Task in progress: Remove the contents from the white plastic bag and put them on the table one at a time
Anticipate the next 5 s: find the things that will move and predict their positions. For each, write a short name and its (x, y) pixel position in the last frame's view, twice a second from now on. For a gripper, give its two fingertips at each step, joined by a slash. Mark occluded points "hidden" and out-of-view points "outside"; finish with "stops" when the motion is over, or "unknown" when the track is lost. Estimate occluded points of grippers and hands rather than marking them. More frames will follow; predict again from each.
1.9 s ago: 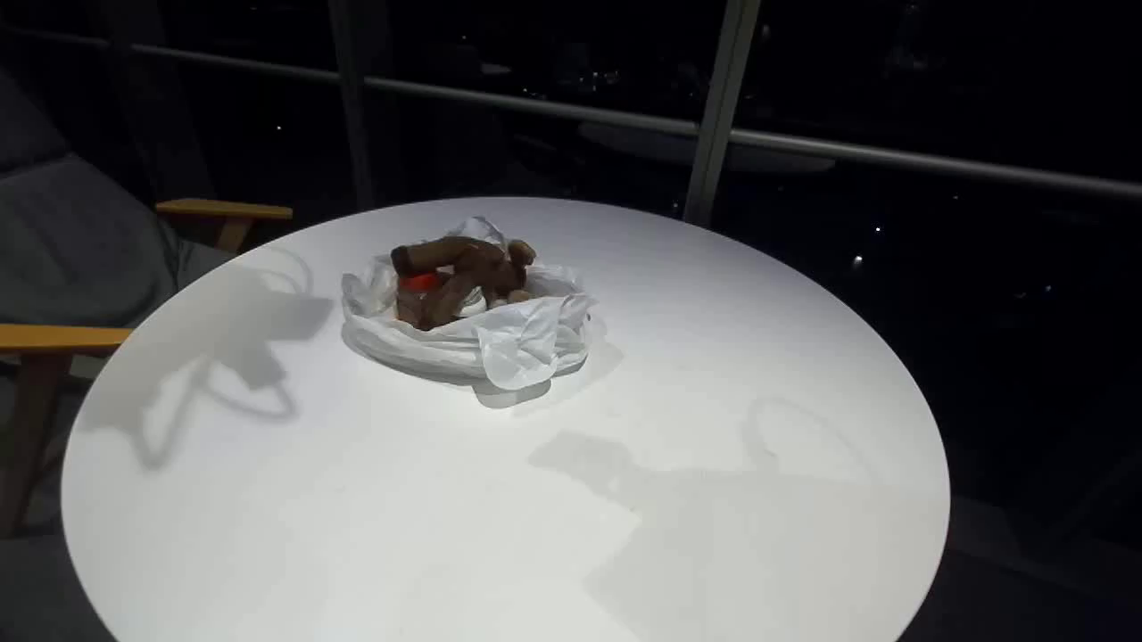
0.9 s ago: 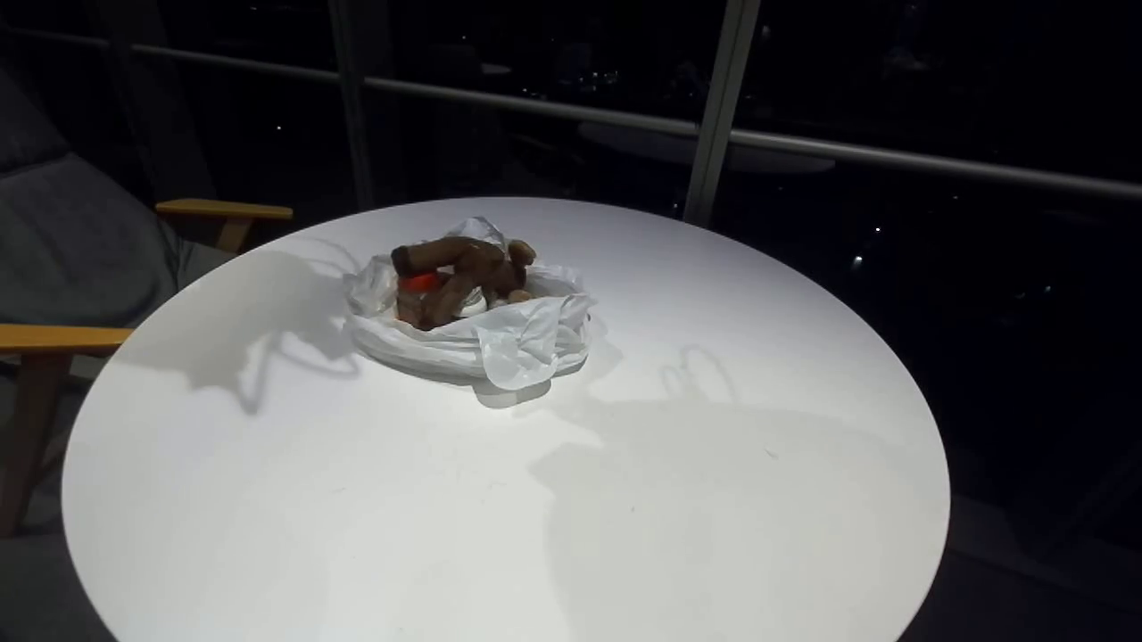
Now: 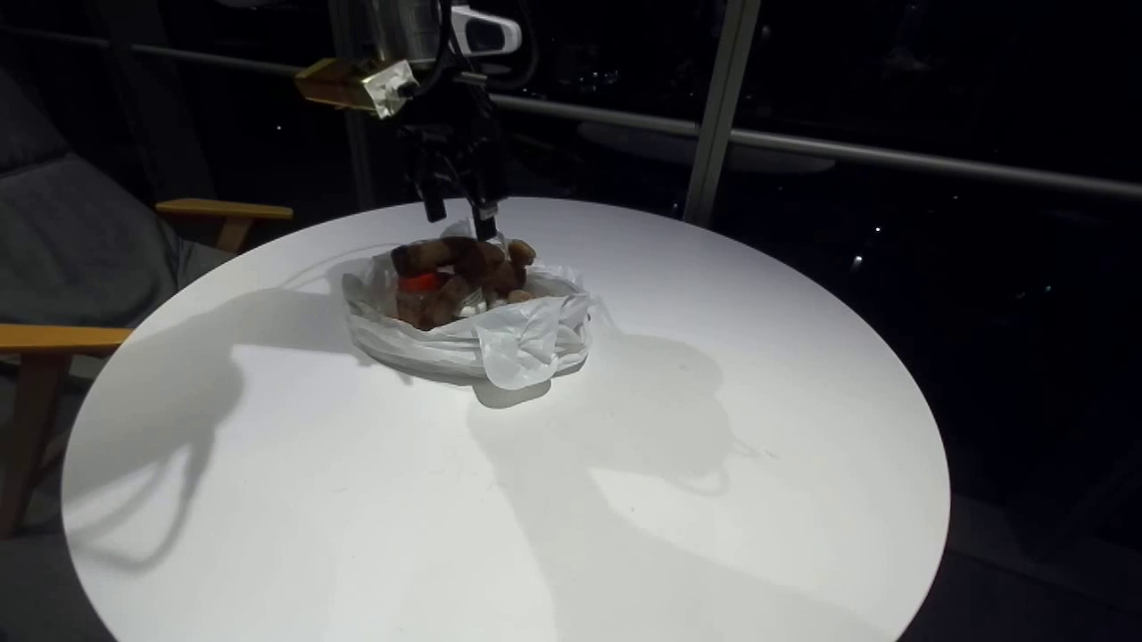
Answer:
brown plush animal: (468, 278) (473, 274) (478, 269) (453, 299) (427, 329) (406, 360) (444, 411) (462, 453) stops
gripper: (488, 236)/(440, 220) (501, 265)/(473, 254) (492, 257)/(488, 255) (480, 173)/(478, 172) (426, 187)/(424, 185) (421, 332)/(420, 329) (460, 395)/(459, 392) (490, 357)/(471, 308) (448, 193)/(416, 147) (400, 236)/(363, 203) (429, 271)/(384, 247)

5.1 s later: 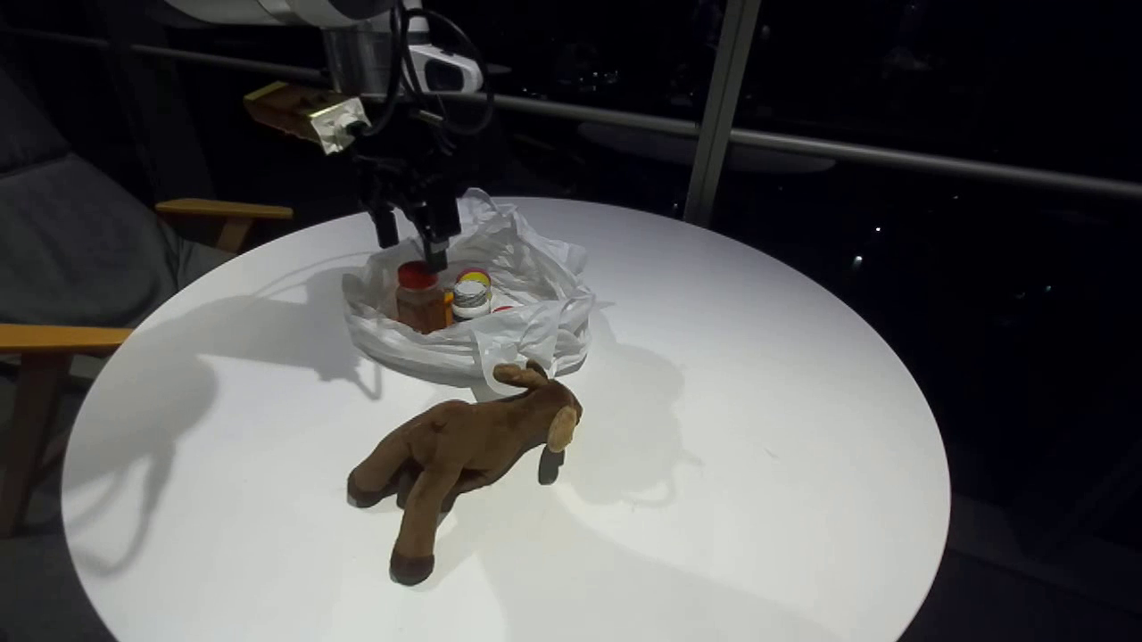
spice jar with red lid: (421, 305) (421, 305) (421, 305) (422, 305) (422, 306) (423, 303) (417, 252) (360, 238) (357, 315) (381, 373) (385, 384)
gripper: (438, 269)/(392, 247) (446, 278)/(417, 265) (449, 271)/(444, 269) (450, 272)/(425, 263) (447, 277)/(390, 263) (435, 289)/(407, 282) (436, 222)/(407, 215) (374, 204)/(339, 196) (368, 315)/(337, 302) (394, 366)/(364, 355) (434, 275)/(372, 257)

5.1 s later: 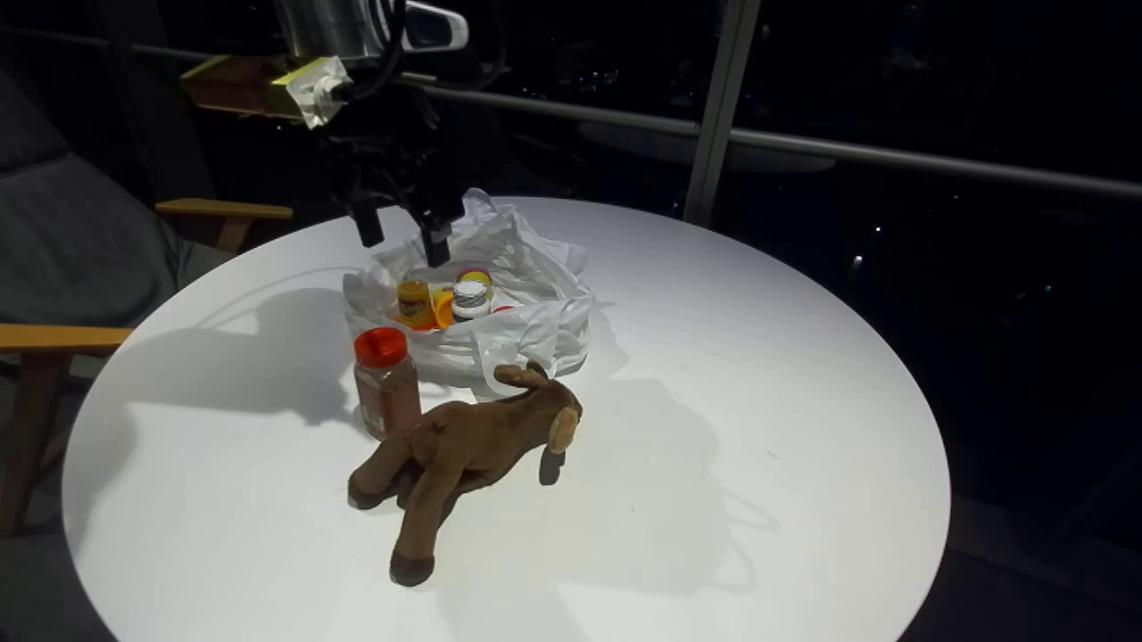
white bottle with blue label: (471, 312) (471, 312) (471, 312) (470, 312) (468, 308) (468, 292) (469, 276) (426, 253) (306, 265) (239, 325) (243, 333)
gripper: (439, 264)/(377, 247) (473, 293)/(417, 274) (512, 295)/(462, 274) (499, 302)/(476, 292) (507, 307)/(457, 286) (498, 315)/(455, 296) (487, 300)/(466, 290) (455, 225)/(432, 216) (298, 244)/(273, 238) (238, 316)/(212, 311) (248, 313)/(212, 306)

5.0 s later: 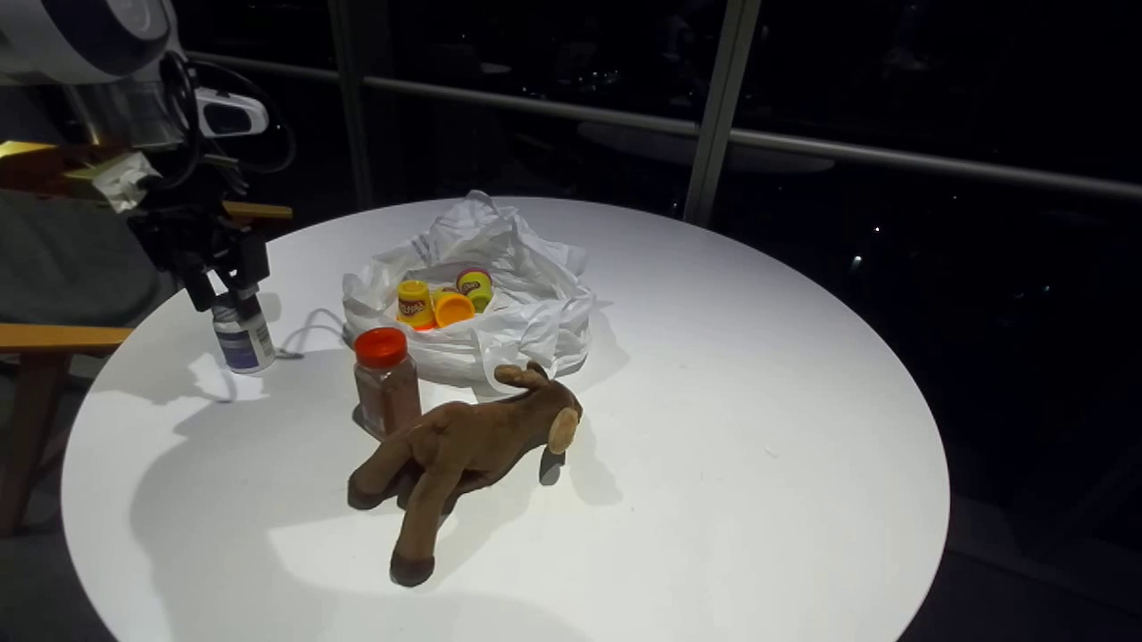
yellow tub with red lid: (416, 307) (416, 307) (416, 307) (416, 307) (416, 307) (416, 307) (416, 307) (420, 300) (426, 265) (380, 230) (280, 309)
gripper: (248, 313)/(212, 306) (304, 270)/(230, 267) (407, 250)/(337, 249) (447, 267)/(381, 265) (447, 287)/(382, 283) (443, 295)/(382, 287) (439, 298)/(399, 292) (433, 298)/(410, 294) (447, 249)/(426, 246) (408, 200)/(385, 198) (301, 295)/(275, 290)

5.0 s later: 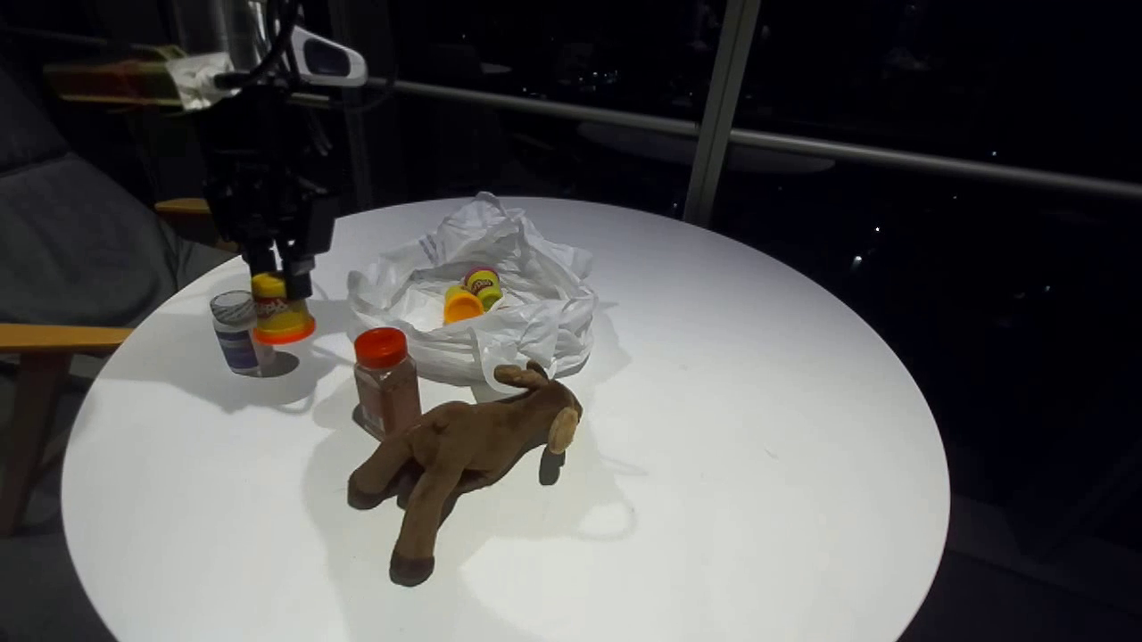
yellow tub with red lid: (280, 309) (268, 377) stops
yellow tub with orange lid: (462, 307) (462, 307) (462, 307) (462, 307) (462, 307) (462, 307) (463, 303) (464, 290) (466, 276) (441, 281) (362, 323)
gripper: (301, 295)/(275, 290) (284, 364)/(259, 356) (308, 337)/(256, 322) (386, 239)/(312, 238) (455, 269)/(389, 271) (488, 275)/(425, 277) (490, 295)/(427, 297) (480, 309)/(439, 310) (481, 304)/(456, 305) (482, 250)/(456, 250) (386, 241)/(355, 240)

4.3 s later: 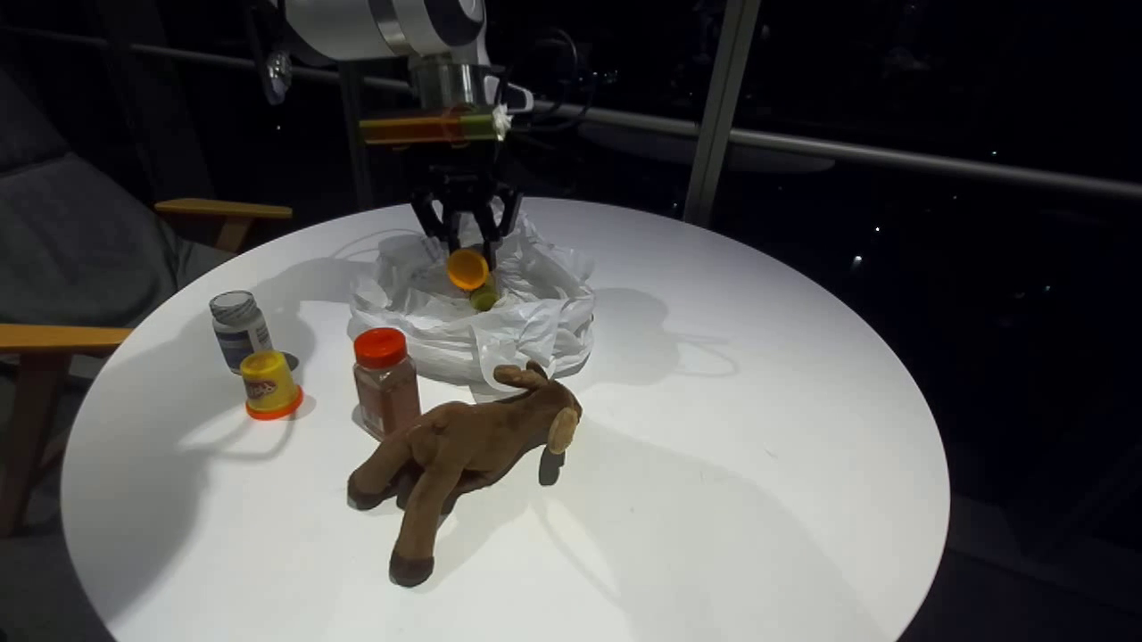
yellow tub with orange lid: (468, 268) (388, 309) (309, 350) (238, 392) (269, 434) (300, 452) (286, 451) (301, 451) (300, 451) (290, 451) (284, 451)
gripper: (490, 271)/(464, 271) (422, 232)/(391, 231) (316, 306)/(286, 303) (267, 402)/(236, 395) (278, 423)/(238, 411) (335, 359)/(266, 336) (387, 218)/(324, 202) (441, 254)/(383, 242) (493, 249)/(432, 250) (520, 259)/(455, 262) (507, 270)/(441, 271)

